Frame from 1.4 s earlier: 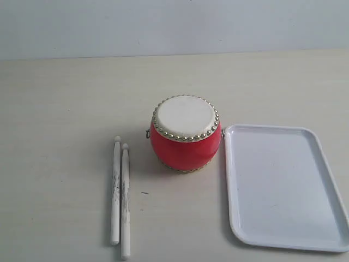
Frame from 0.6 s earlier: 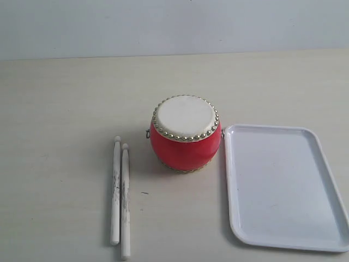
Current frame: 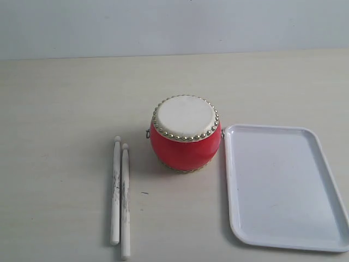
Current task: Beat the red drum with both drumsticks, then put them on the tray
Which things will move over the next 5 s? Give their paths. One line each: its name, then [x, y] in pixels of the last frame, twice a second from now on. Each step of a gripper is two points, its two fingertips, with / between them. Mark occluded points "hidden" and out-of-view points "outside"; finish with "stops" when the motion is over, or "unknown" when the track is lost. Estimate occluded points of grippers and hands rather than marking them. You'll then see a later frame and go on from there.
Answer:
robot's left gripper: outside outside outside outside outside outside outside outside [36, 23]/[37, 23] [99, 100]/[99, 100] [89, 140]/[104, 144]

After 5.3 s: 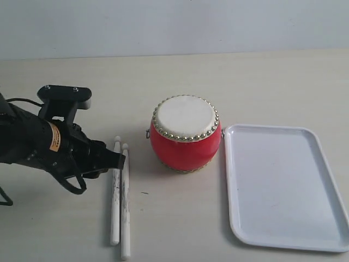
white drumstick: [116, 191] [116, 191] [116, 191] [116, 191] [115, 191] [110, 193] [104, 193] [100, 194] [97, 194] [96, 193] [95, 184]
white drumstick: [125, 201] [125, 201] [125, 201] [125, 201] [125, 201] [125, 201] [125, 201] [125, 201] [125, 201] [131, 205] [136, 208]
robot's left gripper: [86, 163]/[111, 167] [94, 179]/[118, 181] [99, 184]/[123, 186] [103, 188]/[124, 190] [103, 189]/[124, 191] [100, 192]/[122, 194] [92, 200]/[114, 202] [90, 185]/[111, 189] [94, 186]/[114, 191] [101, 186]/[110, 188] [105, 173]/[114, 176]

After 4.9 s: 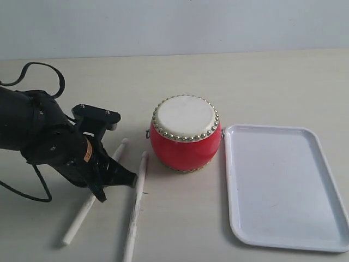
white drumstick: [96, 192] [90, 156] [84, 120] [75, 107] [64, 108] [65, 106] [65, 102] [65, 105] [64, 109] [63, 112] [62, 115]
white drumstick: [136, 208] [136, 208] [136, 208] [136, 208] [136, 208] [136, 208] [136, 208] [136, 208] [136, 208] [140, 208] [152, 206]
robot's left gripper: [101, 181]/[110, 184] [127, 111]/[136, 114] [93, 92]/[103, 96] [67, 105]/[77, 111] [64, 105]/[74, 111] [65, 103]/[74, 109] [66, 100]/[75, 106] [66, 99]/[75, 106] [64, 104]/[74, 110] [64, 107]/[73, 113] [61, 113]/[71, 119]
robot's right gripper: outside outside outside outside outside outside [232, 44]/[232, 44] [167, 140]/[168, 139] [165, 183]/[169, 181] [130, 194]/[153, 186] [125, 203]/[147, 196]

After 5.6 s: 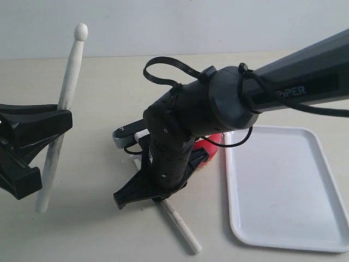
white drumstick: [61, 118] [61, 119] [61, 119] [54, 103] [47, 87] [45, 77] [65, 97] [84, 116] [101, 128] [112, 127] [112, 115]
white drumstick: [166, 204] [162, 201] [156, 196] [190, 143] [225, 90] [253, 53] [260, 79] [266, 105] [271, 122] [270, 128] [258, 131]
robot's left gripper: [61, 114]/[70, 120] [61, 114]/[70, 120] [61, 114]/[70, 120] [61, 114]/[70, 120] [59, 113]/[69, 119] [47, 79]/[57, 88] [94, 96]/[102, 105] [113, 121]/[119, 130] [111, 117]/[116, 126] [125, 125]/[131, 134] [121, 89]/[127, 98]
robot's right gripper: [158, 203]/[166, 198] [159, 203]/[167, 198] [141, 193]/[150, 187] [138, 160]/[147, 153] [172, 75]/[182, 67] [239, 65]/[247, 55] [256, 117]/[261, 107] [258, 127]/[263, 117] [262, 128]/[267, 118] [260, 134]/[265, 124] [248, 136]/[254, 128]

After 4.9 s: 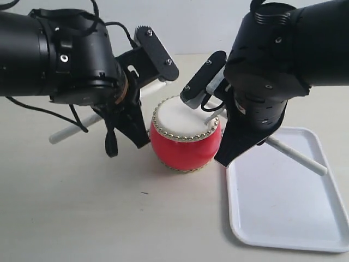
white drumstick: [112, 110] [113, 123] [115, 93] [98, 91] [112, 126] [101, 123] [86, 108] [116, 133] [114, 122] [79, 63] [152, 55]
white drumstick: [257, 134] [260, 126] [255, 140] [257, 136] [268, 111] [261, 127] [250, 151] [265, 111] [265, 116] [255, 165] [248, 87]
robot's left gripper: [123, 104]/[128, 114] [124, 136]/[128, 145] [115, 79]/[123, 89] [102, 98]/[108, 108] [120, 141]/[124, 150] [91, 106]/[96, 116] [88, 104]/[92, 114] [112, 141]/[114, 150] [107, 126]/[111, 135] [74, 67]/[82, 78] [142, 69]/[151, 78]
robot's right gripper: [247, 140]/[253, 131] [250, 125]/[257, 117] [244, 154]/[250, 145] [248, 134]/[255, 125] [259, 105]/[268, 96] [244, 139]/[252, 130] [246, 168]/[251, 160] [258, 117]/[266, 108] [254, 126]/[262, 118] [257, 178]/[262, 169] [241, 106]/[249, 98]

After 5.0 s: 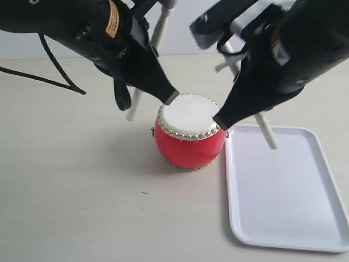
white drumstick: [152, 55] [238, 51] [294, 60] [289, 112] [263, 133] [243, 151] [248, 157] [252, 164] [242, 184] [239, 191] [239, 191]
white drumstick: [248, 87] [292, 35] [324, 55] [341, 104] [317, 122] [300, 130] [315, 100] [330, 69] [330, 63] [331, 66] [335, 76]
red drum: [190, 132] [190, 132] [190, 132] [190, 132] [189, 132] [189, 131] [190, 128] [191, 125] [199, 115] stops
white rectangular tray: [285, 187] [285, 187] [285, 187] [285, 187] [285, 187] [284, 188] [278, 194] [273, 199] [268, 201] stops
robot's left gripper: [142, 69]/[151, 78] [254, 58]/[264, 68] [292, 76]/[306, 84] [285, 132]/[296, 139] [245, 152]/[256, 155] [243, 161]/[254, 164] [251, 162]/[262, 165] [253, 164]/[262, 168] [248, 184]/[256, 187] [245, 184]/[258, 189] [237, 152]/[260, 164]
robot's right gripper: [241, 106]/[249, 98] [286, 38]/[298, 29] [309, 79]/[321, 71] [331, 132]/[343, 125] [299, 149]/[309, 143] [286, 148]/[296, 142] [328, 121]/[339, 115] [323, 83]/[336, 77] [318, 81]/[330, 75] [318, 81]/[330, 75] [334, 102]/[346, 96]

